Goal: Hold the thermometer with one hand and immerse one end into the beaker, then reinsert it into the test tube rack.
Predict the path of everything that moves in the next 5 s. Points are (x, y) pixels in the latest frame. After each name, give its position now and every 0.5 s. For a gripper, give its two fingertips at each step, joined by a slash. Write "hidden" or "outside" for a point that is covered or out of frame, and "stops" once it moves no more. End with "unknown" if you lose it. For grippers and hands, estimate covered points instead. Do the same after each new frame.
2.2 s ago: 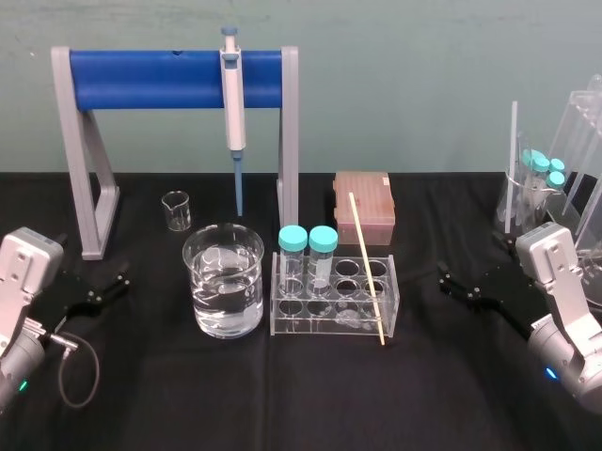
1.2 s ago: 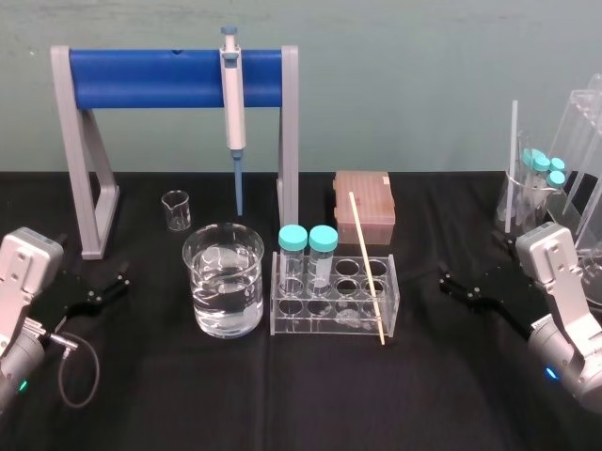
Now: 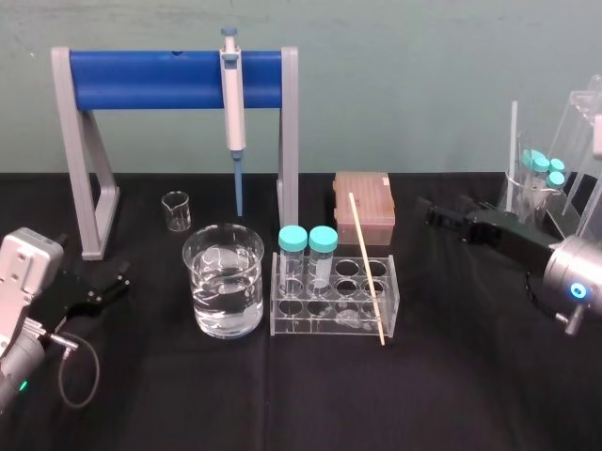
robot's right gripper: (416, 200)/(454, 199) (386, 196)/(421, 191) (356, 209)/(389, 194) (332, 214)/(365, 195) (329, 217)/(362, 198) (326, 221)/(359, 203) (329, 227)/(362, 209) (330, 227)/(362, 209) (333, 224)/(357, 211) (343, 220)/(351, 215) (349, 220)/(351, 218)

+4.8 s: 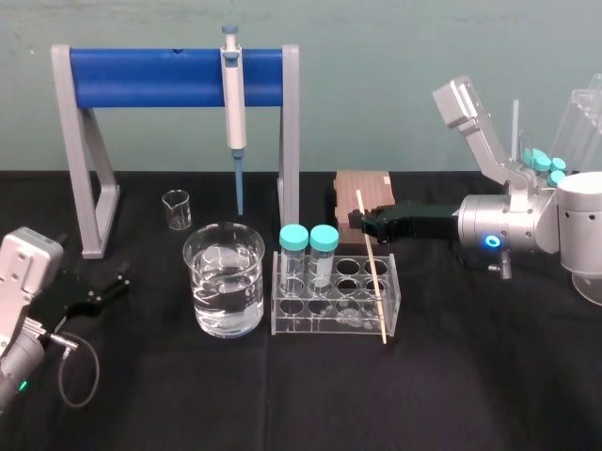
thin wooden stick (mock thermometer): (372, 267) (373, 257) (373, 226) (371, 166) (308, 120) (248, 133) (232, 158) (221, 176) (218, 190) (219, 193) (217, 200)
robot's right gripper: (348, 218)/(350, 217) (350, 213)/(353, 211) (354, 181)/(357, 180) (354, 114)/(356, 112) (288, 63)/(291, 61) (225, 76)/(228, 74) (209, 107)/(212, 105) (195, 127)/(198, 124) (193, 141)/(196, 138) (195, 145)/(198, 142) (193, 154)/(196, 151)

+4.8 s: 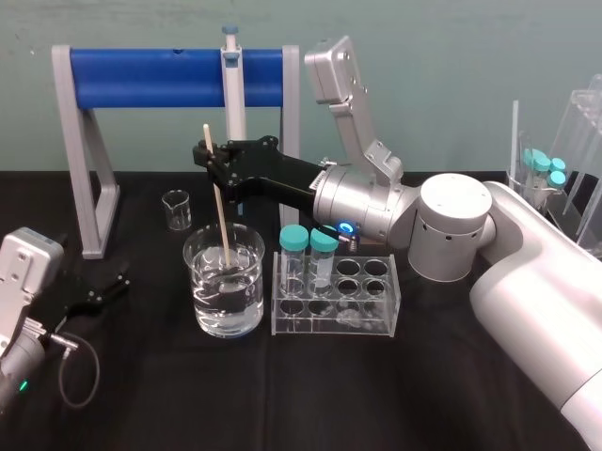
thin wooden stick (mock thermometer): (217, 197) (217, 205) (218, 208) (218, 211) stops
robot's right gripper: (193, 151)/(196, 148) (193, 160)/(196, 157) (193, 168)/(196, 166) stops

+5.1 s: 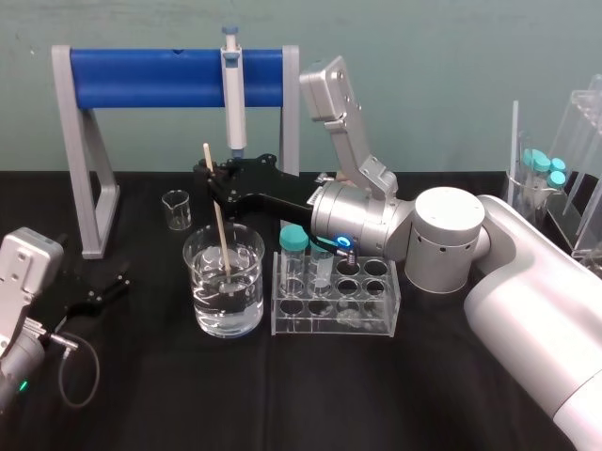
thin wooden stick (mock thermometer): (218, 213) (218, 213) (218, 213) (218, 213) (218, 213) (219, 201) (221, 180) (236, 129) (327, 145) (385, 168) (395, 203)
robot's right gripper: (193, 169)/(196, 167) (193, 169)/(196, 167) (193, 169)/(196, 167) (193, 169)/(196, 167) (193, 169)/(196, 167) (193, 169)/(196, 167) (191, 163)/(194, 160) (215, 81)/(218, 78) (303, 59)/(307, 57) (380, 117)/(384, 114) (380, 151)/(384, 149)

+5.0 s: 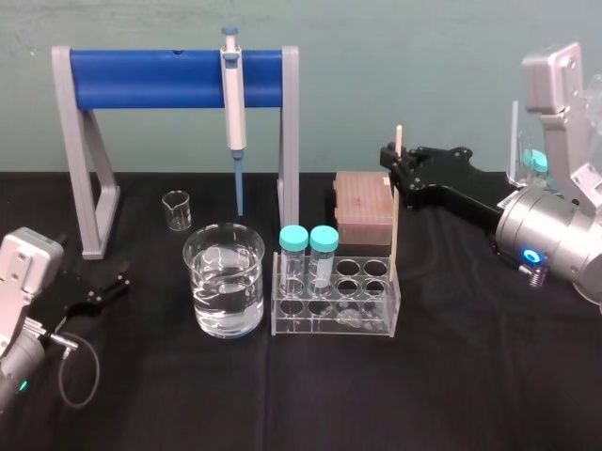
thin wooden stick (mock thermometer): (395, 203) (386, 216) (377, 229) (368, 242) (371, 247) (373, 250) (373, 250) (374, 249) (371, 263) stops
robot's right gripper: (380, 151)/(384, 149) (370, 160)/(373, 157) (353, 172)/(356, 170) (349, 196)/(352, 193) (353, 201)/(356, 199) (354, 205)/(357, 203) (355, 204)/(358, 202) (346, 207)/(361, 197) (336, 213)/(370, 190) (324, 194)/(368, 166) (384, 115)/(433, 122)

